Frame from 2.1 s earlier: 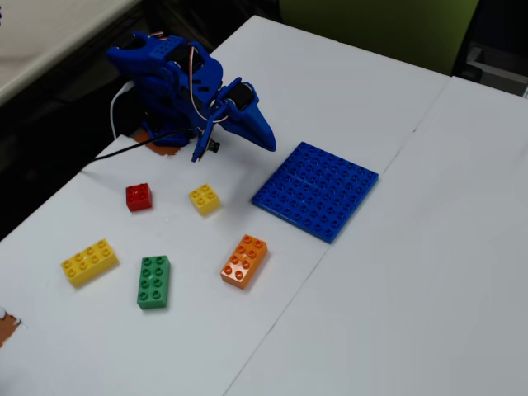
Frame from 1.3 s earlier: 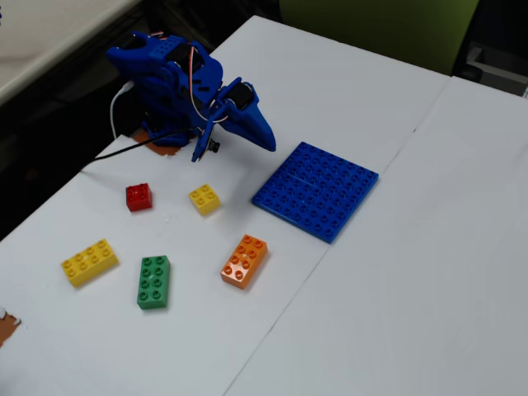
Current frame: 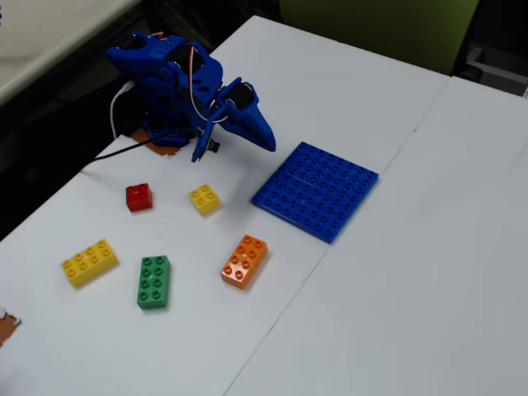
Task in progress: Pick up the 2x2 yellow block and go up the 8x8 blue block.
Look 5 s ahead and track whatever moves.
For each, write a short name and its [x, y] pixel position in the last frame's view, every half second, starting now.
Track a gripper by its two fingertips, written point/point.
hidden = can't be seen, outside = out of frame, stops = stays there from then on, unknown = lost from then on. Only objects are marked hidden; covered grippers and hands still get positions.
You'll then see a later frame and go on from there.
blue robot gripper: [272, 151]/[275, 149] [266, 148]/[268, 146] [252, 127]/[257, 122] [233, 139]/[244, 130] [215, 150]/[232, 137] [199, 162]/[222, 146] [195, 175]/[219, 160] [195, 183]/[219, 168] [193, 191]/[217, 175] [194, 198]/[218, 182] [192, 204]/[215, 187]

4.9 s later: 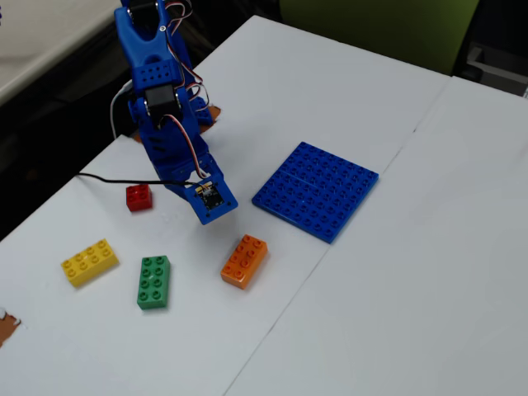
small yellow 2x2 block: [205, 200] [205, 200] [206, 200] [209, 197] [224, 183] [272, 151] [310, 131] [313, 138] [314, 144] [311, 149] [312, 152]
blue robot gripper: [191, 204]/[215, 186] [193, 207]/[214, 191] [194, 208]/[213, 192] [196, 206]/[215, 191] [209, 191]/[229, 176] [258, 162]/[277, 143] [298, 144]/[314, 121] [301, 149]/[316, 128] [302, 155]/[318, 134] [297, 161]/[315, 139] [300, 163]/[316, 142]

